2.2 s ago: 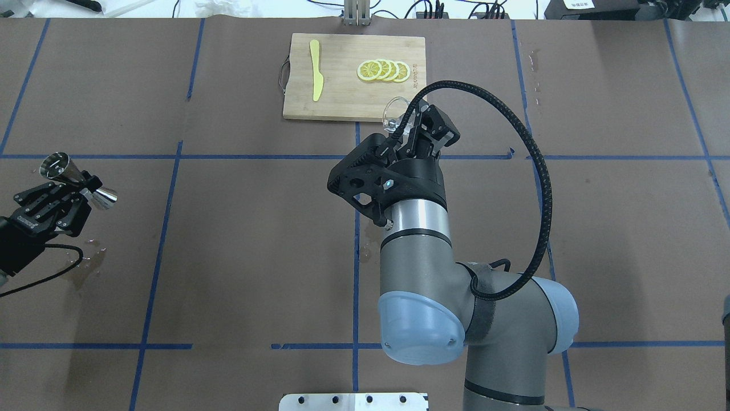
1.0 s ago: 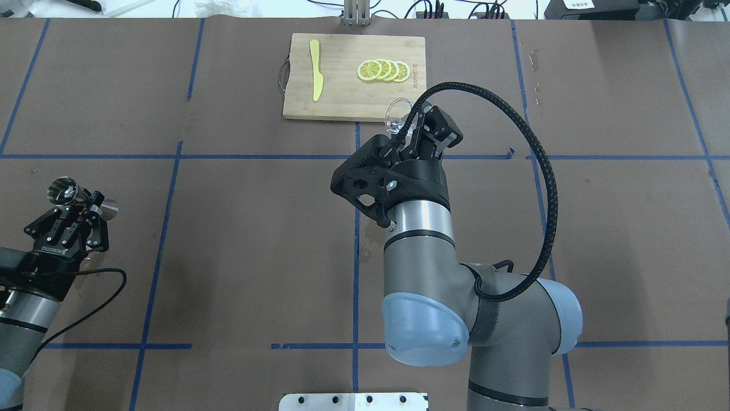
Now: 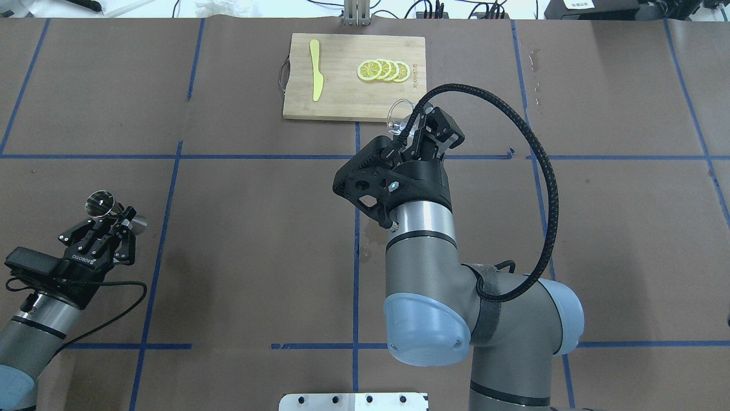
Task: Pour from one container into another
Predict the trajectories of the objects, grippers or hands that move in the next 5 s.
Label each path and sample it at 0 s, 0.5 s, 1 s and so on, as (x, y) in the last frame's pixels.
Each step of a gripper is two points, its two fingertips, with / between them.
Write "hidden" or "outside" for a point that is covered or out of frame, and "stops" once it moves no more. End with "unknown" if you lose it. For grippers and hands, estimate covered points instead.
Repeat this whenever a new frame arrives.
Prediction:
steel jigger: (115, 213) (118, 218) (120, 222) (120, 223) (122, 225) (122, 225) (123, 226) (125, 229) (127, 232) stops
robot's left gripper: (123, 205)/(133, 208) (127, 211)/(137, 215) (128, 214)/(137, 217) (128, 216)/(137, 219) (130, 217)/(139, 219) (131, 217)/(140, 220) (131, 218)/(140, 221) (132, 220)/(141, 223) (135, 224)/(144, 227) stops

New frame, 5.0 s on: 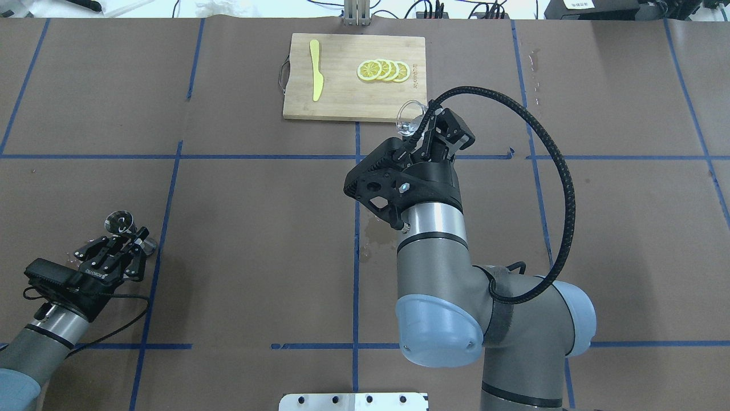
robot's left gripper: (136, 225)/(147, 229) (134, 225)/(149, 229) (133, 224)/(149, 230) (122, 222)/(152, 232) (102, 216)/(140, 227) (93, 203)/(134, 214) (80, 196)/(123, 214) (47, 167)/(84, 203) outside/(31, 171) outside outside

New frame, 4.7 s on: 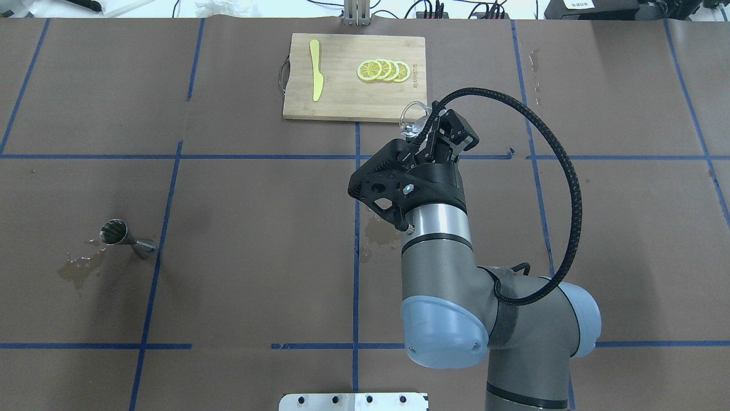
small clear glass cup: (415, 121) (416, 120) (417, 119) (417, 119) (420, 120) (425, 123) (464, 141) (506, 157) (526, 168) (540, 182) (551, 201)
robot's right gripper: (413, 121)/(437, 101) (414, 121)/(437, 101) (414, 120)/(438, 100) (414, 120)/(438, 100) (414, 120)/(438, 100) (419, 122)/(443, 103) (455, 137)/(482, 122) (494, 152)/(523, 141) (517, 166)/(545, 159) (525, 176)/(552, 174) (536, 191)/(560, 189)

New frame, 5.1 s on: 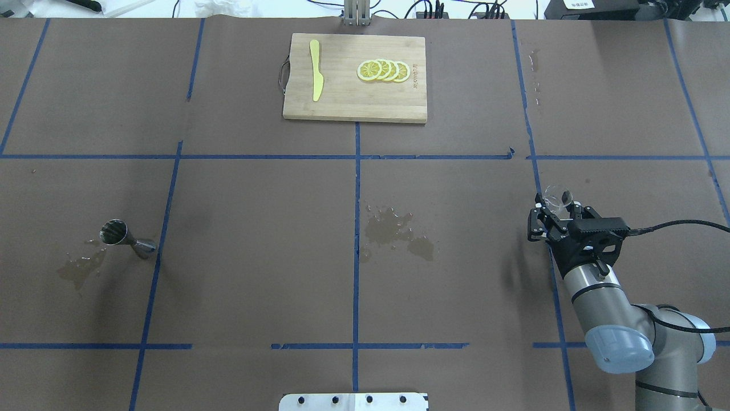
small clear glass cup: (554, 205) (557, 210) (559, 214) (561, 219) (564, 219) stops
robot's right gripper: (539, 193)/(562, 192) (541, 202)/(565, 201) (542, 208)/(565, 207) (545, 209)/(568, 209) (543, 211)/(573, 210) (538, 213)/(580, 212) (540, 209)/(583, 208) (547, 197)/(591, 196) (550, 172)/(597, 168) (586, 139)/(633, 130) (664, 124)/(712, 105)

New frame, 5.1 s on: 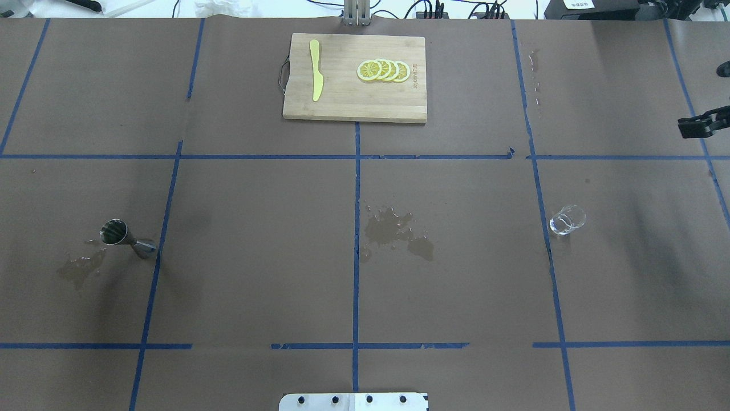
robot's right gripper: (688, 121)/outside outside outside outside outside outside outside outside outside stops

